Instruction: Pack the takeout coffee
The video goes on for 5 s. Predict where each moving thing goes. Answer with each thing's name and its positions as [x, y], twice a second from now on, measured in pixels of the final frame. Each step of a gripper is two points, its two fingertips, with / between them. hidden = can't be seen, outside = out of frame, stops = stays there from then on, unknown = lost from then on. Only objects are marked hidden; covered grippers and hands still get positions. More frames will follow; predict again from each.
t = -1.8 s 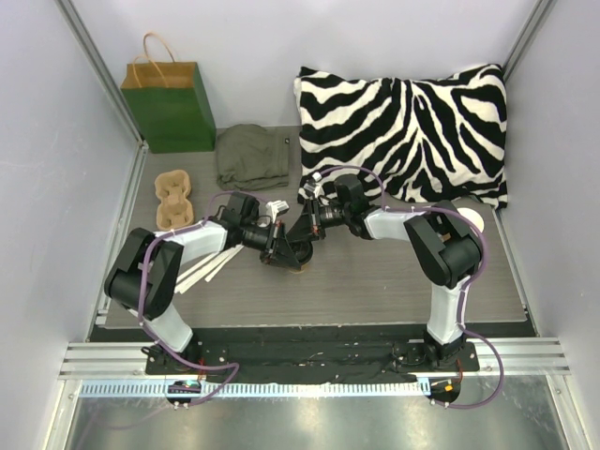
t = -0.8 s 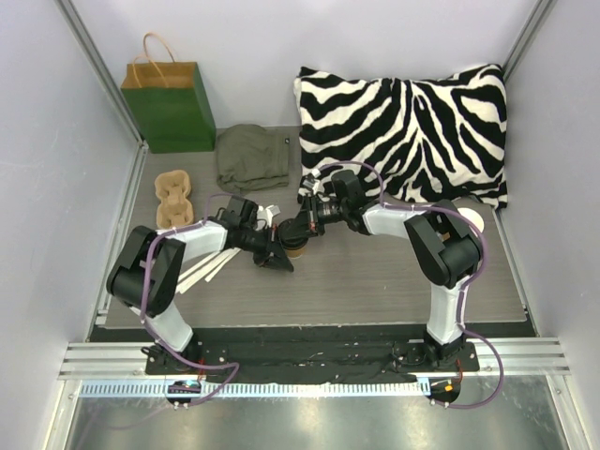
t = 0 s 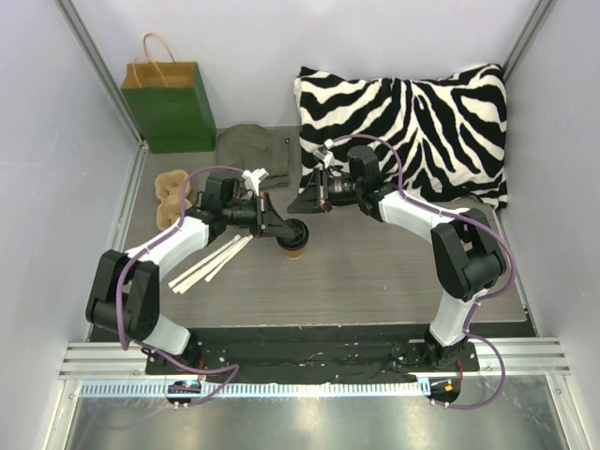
robot's right gripper: [289, 211]/[289, 211] [294, 221]/[294, 222] [295, 224]/[295, 224] [297, 226]/[297, 226] [291, 202]/[291, 202] [295, 227]/[295, 227] [290, 201]/[290, 201] [294, 224]/[295, 224] [293, 216]/[293, 216] [293, 224]/[293, 224] [293, 228]/[293, 228]

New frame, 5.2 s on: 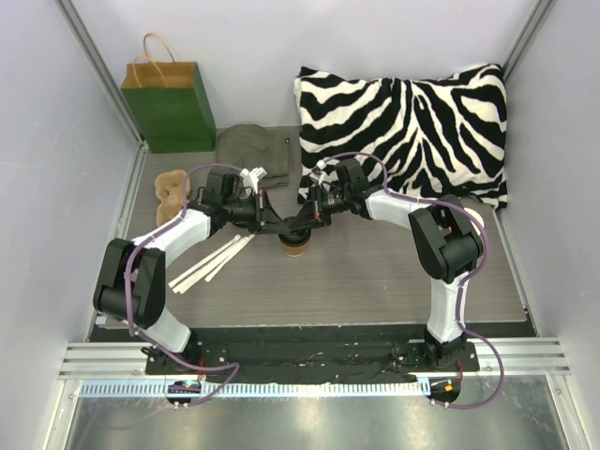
brown coffee cup with black lid: [294, 237] [294, 236] [293, 235] [293, 234] [292, 234] [285, 234] [260, 242] stops
robot's left gripper: [290, 230]/[290, 230] [290, 232]/[291, 232] [286, 233]/[288, 232] [265, 224]/[275, 217] [243, 220]/[258, 208] [224, 216]/[239, 202] [191, 207]/[208, 197] [168, 201]/[188, 196] [175, 188]/[183, 187] [181, 195]/[190, 194] [184, 192]/[186, 192]
robot's right gripper: [292, 228]/[292, 228] [292, 227]/[292, 228] [291, 226]/[291, 226] [282, 203]/[292, 204] [304, 238]/[322, 226] [291, 251]/[301, 231] [270, 261]/[278, 240] [264, 253]/[275, 234] [272, 216]/[286, 204] stops

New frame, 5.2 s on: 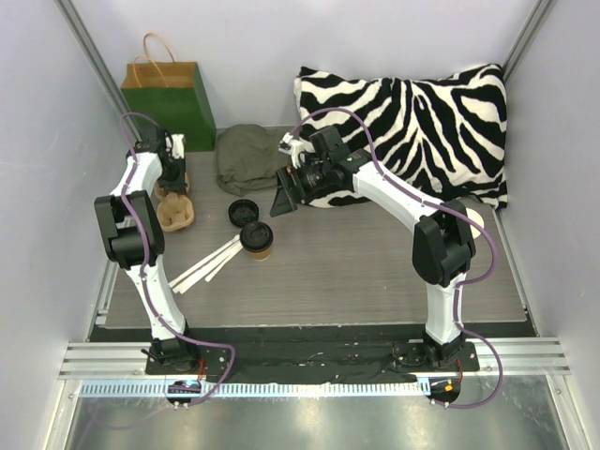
stack of pulp cup carriers: [173, 200] [167, 194] [168, 203] [163, 205] [168, 208] [172, 208] [172, 207] [172, 207] [172, 206] [167, 212] [163, 211]
single pulp cup carrier: [173, 202] [167, 196] [168, 204] [165, 206] [170, 208] [175, 208] [175, 207] [195, 212] [220, 218] stops
robot's left gripper: [184, 192]/[185, 192] [177, 185]/[178, 185] [177, 193]/[177, 193] [164, 191]/[165, 191] [171, 197]/[171, 196] [172, 195]/[172, 194] [172, 194]/[172, 194] [172, 193]/[172, 193] [172, 193]/[172, 193] [167, 200]/[167, 200] [172, 202]/[175, 201]
robot's right gripper: [271, 215]/[286, 205] [269, 213]/[282, 204] [243, 198]/[257, 194] [197, 212]/[205, 213] [185, 217]/[191, 217] [185, 218]/[189, 219] [187, 221]/[190, 221] [193, 218]/[198, 218] [190, 218]/[197, 219] [194, 218]/[202, 217] [219, 186]/[231, 185]

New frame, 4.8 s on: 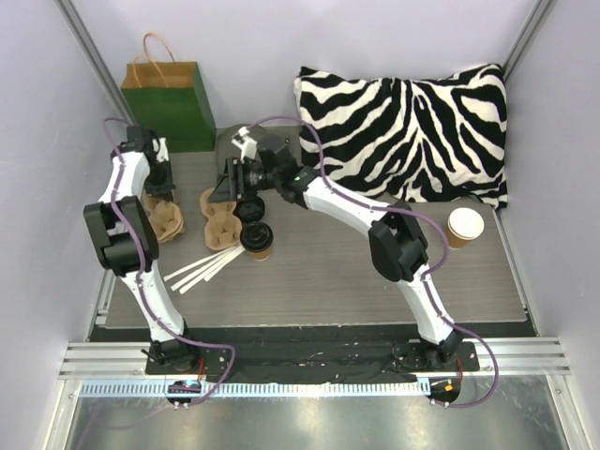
single pulp cup carrier: [220, 218] [220, 218] [220, 218] [221, 218] [212, 205] [209, 201] [207, 195] [207, 199] [211, 218] stops
white wrapped straw: [202, 262] [202, 262] [202, 262] [202, 262] [199, 253] [197, 251] [195, 250] [195, 253] [196, 259] stops
robot's left gripper: [171, 199]/[172, 199] [169, 199]/[185, 197] [198, 218]/[212, 215] [204, 227]/[212, 226] [200, 213]/[200, 213] [199, 210]/[199, 210] [198, 203]/[199, 203] [194, 204]/[195, 204] [197, 226]/[200, 225] [174, 148]/[201, 149] [167, 67]/[198, 75]
robot's right gripper: [211, 200]/[221, 199] [240, 177]/[251, 176] [258, 180]/[269, 180] [266, 177]/[278, 177] [269, 175]/[280, 176] [270, 178]/[281, 178] [271, 178]/[281, 179] [270, 180]/[281, 181] [270, 179]/[281, 180] [274, 174]/[285, 175] [300, 161]/[312, 163]

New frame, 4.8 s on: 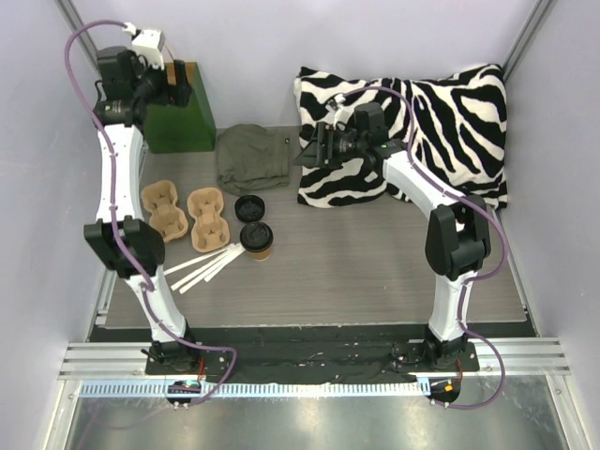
green paper bag: [171, 107] [171, 107] [168, 114] [167, 123] [196, 109] [226, 103] [279, 168] [326, 228] [334, 235] stops
robot's left gripper: [162, 82]/[193, 88] [186, 77]/[214, 88] [188, 93]/[204, 100] [193, 93]/[193, 93] [191, 68]/[191, 68] [232, 49]/[232, 49] [288, 88]/[292, 91] [271, 136]/[293, 154] [276, 173]/[293, 199] [283, 194]/[298, 222] [282, 187]/[301, 212]
robot's right gripper: [294, 163]/[306, 165] [303, 164]/[316, 166] [305, 163]/[317, 165] [320, 149]/[332, 150] [365, 128]/[377, 132] [381, 126]/[393, 130] [407, 121]/[419, 128] [377, 149]/[393, 152] [383, 201]/[404, 189] [395, 260]/[410, 240] [391, 236]/[391, 235]

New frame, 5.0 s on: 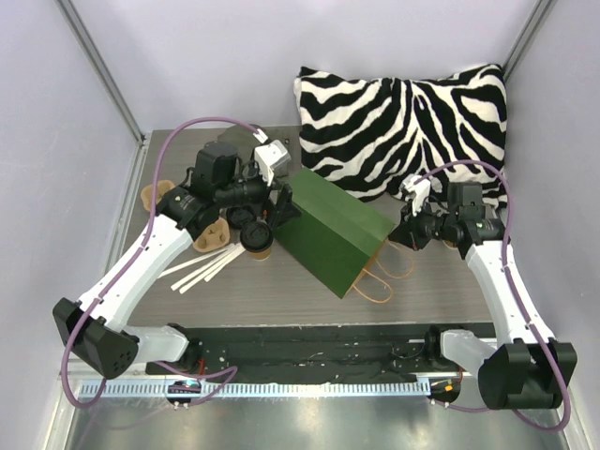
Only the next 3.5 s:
green paper bag: [333, 232] [333, 230] [340, 228] [350, 227] [360, 224] [367, 219] stops
robot's left gripper: [282, 187]/[301, 212] [284, 186]/[303, 210] [283, 189]/[302, 213] [288, 187]/[306, 207] [288, 172]/[308, 191] [293, 179]/[312, 195] [300, 184]/[320, 189] [313, 184]/[314, 184]
robot's right gripper: [391, 235]/[391, 235] [394, 234]/[408, 225] [399, 257]/[405, 253] [387, 224]/[387, 224] [383, 199]/[383, 199] [380, 182]/[380, 183] [378, 186]/[378, 187] [376, 204]/[376, 205]

